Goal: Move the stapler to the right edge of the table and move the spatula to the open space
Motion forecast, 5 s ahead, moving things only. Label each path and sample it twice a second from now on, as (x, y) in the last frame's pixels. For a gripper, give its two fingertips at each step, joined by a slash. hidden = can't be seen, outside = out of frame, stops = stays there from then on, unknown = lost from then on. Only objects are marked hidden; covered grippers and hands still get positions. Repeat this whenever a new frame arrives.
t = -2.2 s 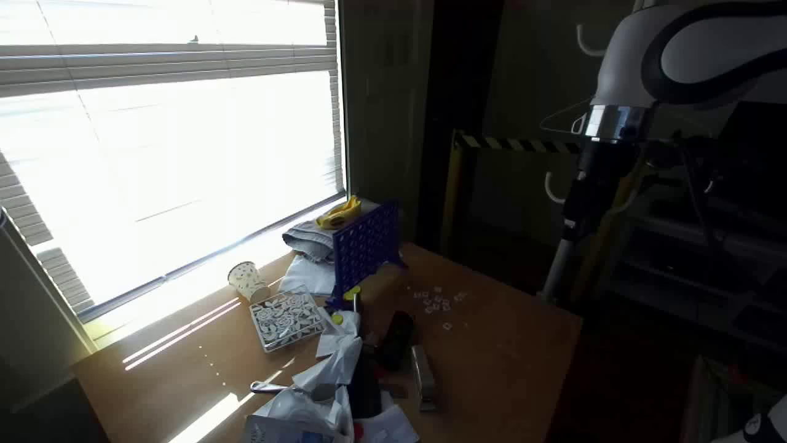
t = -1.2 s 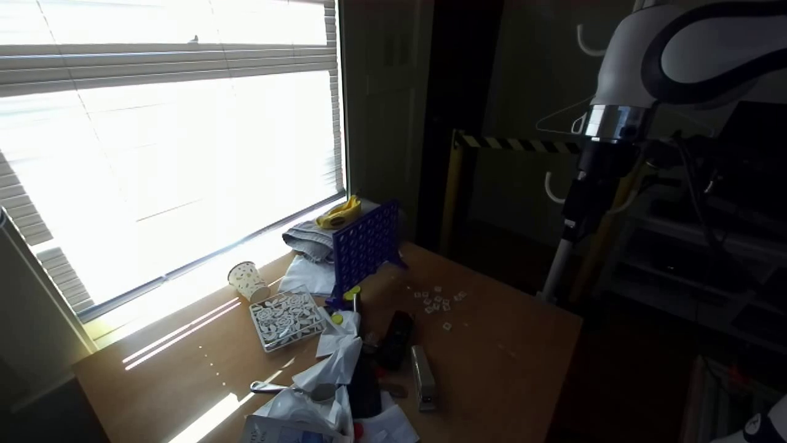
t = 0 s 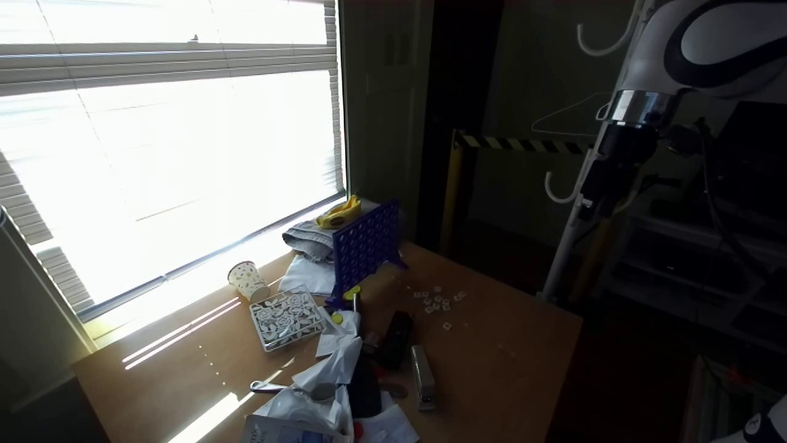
gripper: (603, 218)/(584, 220) (603, 218)/(584, 220) (603, 218)/(584, 220) (589, 222)/(564, 224) (535, 254)/(501, 257) (502, 289)/(464, 290) (498, 291)/(460, 291) (481, 327)/(442, 324) (454, 360)/(416, 361) (432, 367)/(401, 367) (418, 367)/(404, 367)

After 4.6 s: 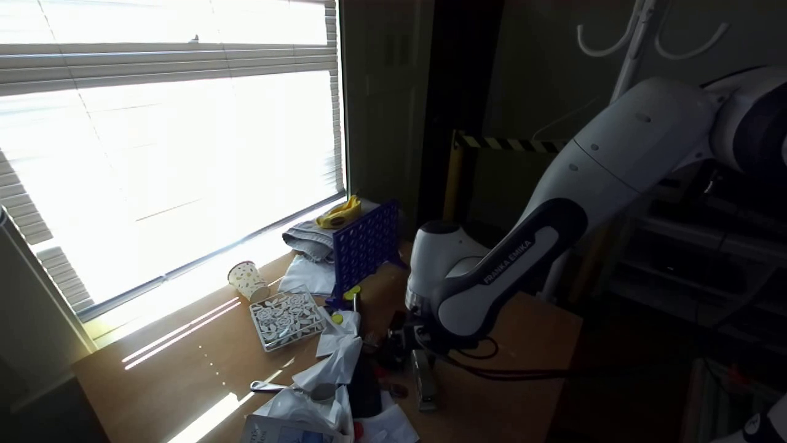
silver stapler: (423, 378) (420, 375) (453, 343) (504, 297) (518, 276) (514, 253) (492, 248) (480, 251) (473, 254) (465, 257) (464, 264)
gripper: (428, 366)/(401, 367) (420, 368)/(405, 368) (438, 325)/(424, 325) (506, 284)/(495, 287) (520, 271)/(508, 274) (521, 244)/(513, 248) (488, 238)/(481, 243) (488, 240)/(482, 246) (483, 246)/(479, 253) (467, 249)/(462, 255) (462, 260)/(457, 264)

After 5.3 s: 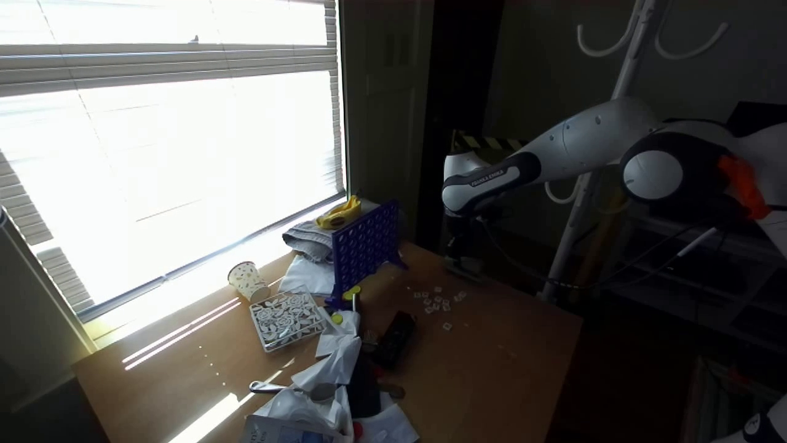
gripper: (464, 263)/(459, 268) (466, 260)/(458, 268) (466, 233)/(454, 248) (460, 240)/(451, 259) (455, 249)/(450, 272) (417, 279)/(418, 306) (374, 303)/(383, 335) (371, 289)/(380, 320) (365, 299)/(377, 330) (356, 316)/(374, 346) (365, 326)/(386, 356)

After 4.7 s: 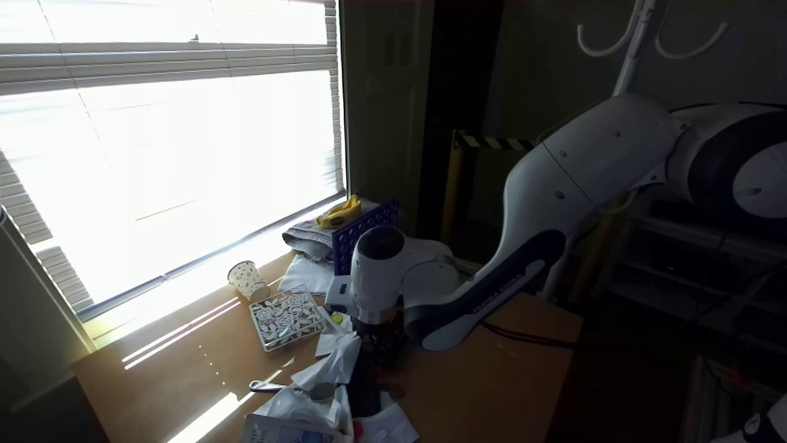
dark grey spatula: (363, 363) (363, 363) (363, 363) (363, 363) (363, 363) (362, 363) (362, 364) (362, 364) (357, 365) (353, 366) (346, 366)
gripper: (356, 328)/(377, 358) (372, 325)/(393, 355) (377, 331)/(400, 359) (369, 342)/(395, 366) (357, 349)/(385, 368) (349, 343)/(376, 361) (351, 341)/(377, 358) (352, 345)/(378, 361) (352, 359)/(374, 373) (350, 360)/(359, 365) (344, 360)/(347, 363)

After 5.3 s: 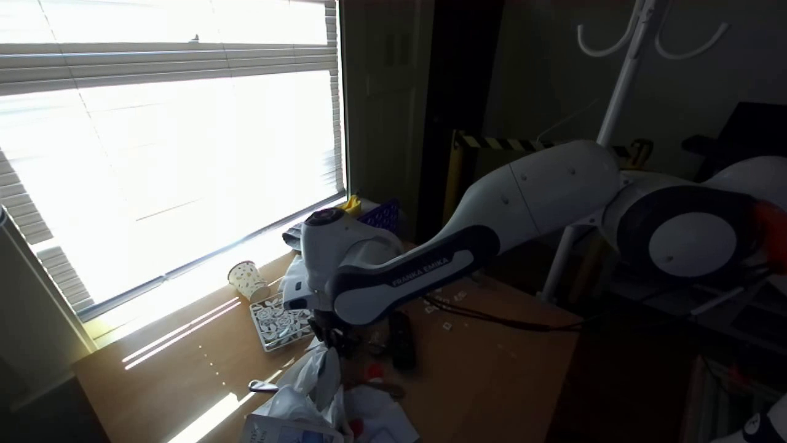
gripper: (334, 355)/(338, 358) (328, 352)/(331, 354) (335, 349)/(337, 351) (344, 344)/(362, 357) (352, 344)/(381, 365) (353, 349)/(383, 369) (346, 354)/(377, 372) (339, 346)/(370, 363) (344, 352)/(363, 362) (347, 355)/(354, 359) (333, 354)/(340, 358)

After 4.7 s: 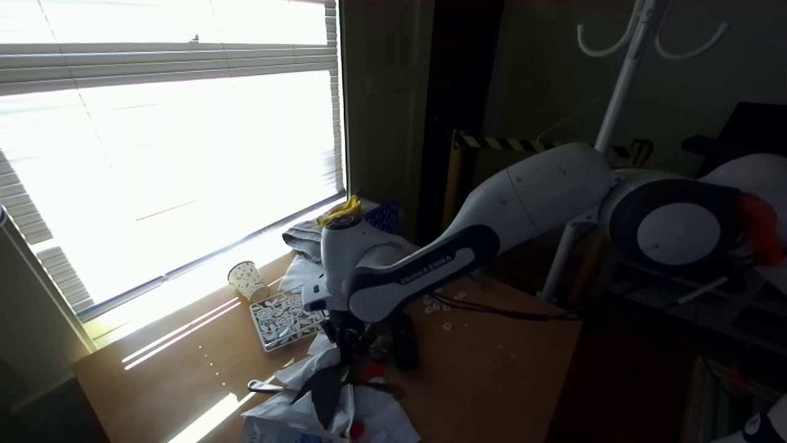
dark grey spatula: (336, 375) (338, 351) (340, 326) (364, 320) (403, 326) (435, 336) (453, 366) (476, 369) (475, 366) (473, 363) (469, 364)
gripper: (344, 356)/(351, 359) (326, 347)/(334, 351) (346, 310)/(353, 315) (384, 301)/(389, 308) (416, 306)/(420, 313) (442, 324)/(446, 332) (463, 349)/(470, 356) (478, 350)/(487, 354) stops

